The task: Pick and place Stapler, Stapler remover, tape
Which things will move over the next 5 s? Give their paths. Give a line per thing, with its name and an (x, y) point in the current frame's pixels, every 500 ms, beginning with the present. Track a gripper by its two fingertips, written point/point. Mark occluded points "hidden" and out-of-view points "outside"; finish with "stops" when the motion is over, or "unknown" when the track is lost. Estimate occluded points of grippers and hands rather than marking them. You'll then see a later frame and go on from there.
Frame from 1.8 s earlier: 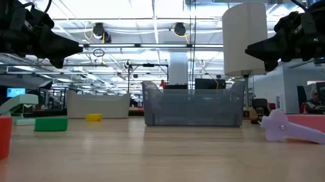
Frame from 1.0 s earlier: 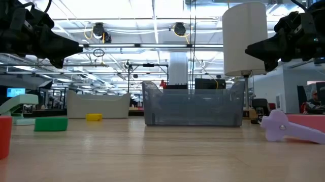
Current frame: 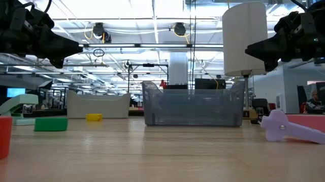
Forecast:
robot's right gripper: (247, 55)/(245, 58) (247, 52)/(245, 56) (247, 57)/(245, 59) (247, 58)/(245, 61) (245, 58)/(244, 61) (246, 60)/(245, 63) (250, 61)/(251, 64) (256, 38)/(256, 38) (266, 52)/(266, 52) (269, 63)/(270, 63) (267, 72)/(281, 72)

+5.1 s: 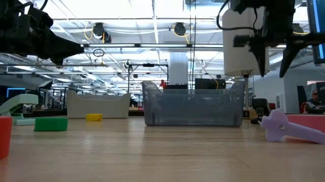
black stapler: (261, 112) (261, 112) (262, 112) (265, 111) (259, 96) (251, 81) (230, 61) (208, 49) (193, 46) (186, 43) (182, 39)
robot's left gripper: (83, 50)/(81, 48) (83, 50)/(81, 48) (83, 50)/(81, 48) (84, 47)/(82, 45) (84, 38)/(82, 34) (83, 30)/(81, 25) (84, 31)/(82, 26) (84, 32)/(83, 26) (88, 20)/(87, 14) (121, 20)/(121, 16) (145, 15)/(145, 13)
robot's right gripper: (265, 78)/(282, 78) (254, 99)/(276, 102) (251, 107)/(272, 111) (255, 112)/(266, 114) (254, 100)/(265, 104) (242, 67)/(252, 73) (229, 50)/(236, 56) (205, 45)/(209, 51) (193, 44)/(197, 49) (188, 42)/(191, 47) (184, 38)/(187, 43)

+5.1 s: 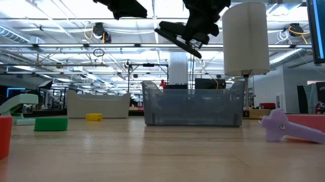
black stapler: (181, 38) (185, 42) (182, 48) (179, 53) (175, 59) (169, 60) (166, 58) (163, 57) (161, 57) (154, 59) (131, 60)
robot's left gripper: (148, 14)/(148, 12) (157, 15)/(159, 12) (165, 28)/(165, 30) (167, 39)/(166, 42) (164, 45)/(162, 47) (159, 51)/(157, 52) (159, 52)/(157, 52) (159, 52)/(157, 50) (156, 54)/(154, 52) (145, 59)/(143, 58) (111, 69)/(110, 70)
robot's right gripper: (184, 39)/(187, 43) (187, 45)/(190, 48) (183, 55)/(186, 57) (181, 54)/(184, 57) (179, 63)/(182, 66) (171, 59)/(174, 62) (167, 55)/(170, 60) (166, 55)/(169, 59) (163, 50)/(166, 57) (170, 41)/(174, 52) (205, 48)/(207, 57)

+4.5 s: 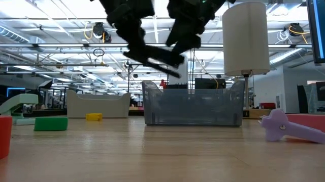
black stapler: (154, 59) (131, 60) (109, 60) (97, 75) (91, 90) (91, 91) (88, 94) (89, 98) hidden hidden hidden
white plastic bin: (98, 106) (92, 106) (85, 106) stops
robot's left gripper: (145, 59)/(143, 58) (111, 69)/(110, 70) (104, 53)/(106, 53) (90, 77)/(91, 78) (88, 88)/(89, 88) (88, 84)/(89, 85) (88, 89)/(88, 90) (88, 94)/(88, 96) (86, 94)/(86, 97) (89, 79)/(90, 80) (65, 55)/(61, 52)
robot's right gripper: (170, 41)/(174, 52) (205, 48)/(207, 57) (209, 45)/(210, 53) (208, 45)/(210, 53) (208, 45)/(210, 53) (208, 45)/(210, 53) (208, 45)/(211, 54) (208, 45)/(211, 54) (208, 45)/(211, 54) (208, 45)/(211, 54) (217, 49)/(216, 56)

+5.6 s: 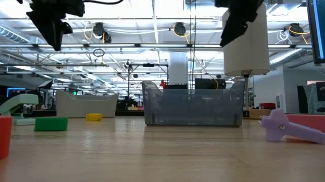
mint green stapler: (17, 110) (17, 110) (17, 110) (17, 110) (17, 110) (18, 110) (19, 102) (45, 75) (92, 57) (96, 75) (91, 88)
robot's left gripper: (59, 51)/(54, 47) (59, 56)/(53, 53) (49, 77)/(41, 75) (38, 76)/(26, 72) (34, 95)/(9, 90) (29, 106)/outside (18, 109)/(4, 107) (42, 68)/(32, 64) (98, 55)/(98, 54) (97, 79)/(98, 79) (91, 86)/(92, 86)
robot's right gripper: (223, 40)/(222, 46) (242, 39)/(240, 49) (254, 34)/(248, 46) (253, 34)/(248, 47) (251, 29)/(246, 42) stops

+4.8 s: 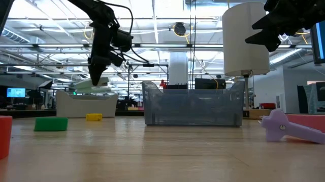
mint green stapler: (92, 85) (90, 92) (89, 95) (89, 98) (90, 98) (90, 98) (90, 98) hidden hidden hidden hidden
robot's left gripper: (92, 85)/(93, 85) (89, 91)/(89, 91) (89, 96)/(89, 96) (89, 97)/(90, 98) (89, 97)/(90, 98) (89, 97)/(90, 98) (90, 101)/(90, 103) (91, 103)/(91, 104) (88, 100)/(88, 101) (97, 83)/(98, 82) (140, 78)/(143, 75)

